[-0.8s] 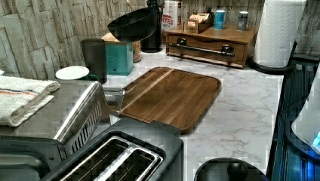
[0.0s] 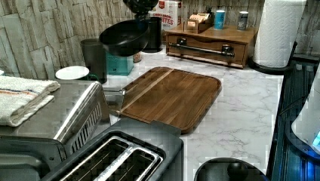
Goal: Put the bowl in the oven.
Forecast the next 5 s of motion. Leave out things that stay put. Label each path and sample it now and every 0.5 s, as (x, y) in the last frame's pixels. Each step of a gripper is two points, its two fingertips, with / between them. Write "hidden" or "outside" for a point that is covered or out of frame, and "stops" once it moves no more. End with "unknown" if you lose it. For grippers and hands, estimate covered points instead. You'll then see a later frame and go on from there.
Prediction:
black bowl: (125, 38) (105, 55) (84, 67) (65, 85) hidden hidden hidden hidden hidden hidden hidden
black two-finger gripper: (141, 27)/(143, 28) (117, 44)/(119, 44) (93, 57)/(95, 57) (70, 75)/(72, 75) (62, 84)/(65, 84) (58, 90)/(61, 90) (51, 100)/(54, 100) (49, 107)/(61, 109) (45, 107)/(65, 112) (41, 82)/(64, 91) (38, 42)/(61, 54)

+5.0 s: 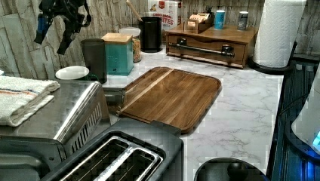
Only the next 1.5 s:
black two-finger gripper: (38, 42)/(61, 54) (42, 46)/(64, 57) (43, 52)/(66, 62) (44, 56)/(66, 66)

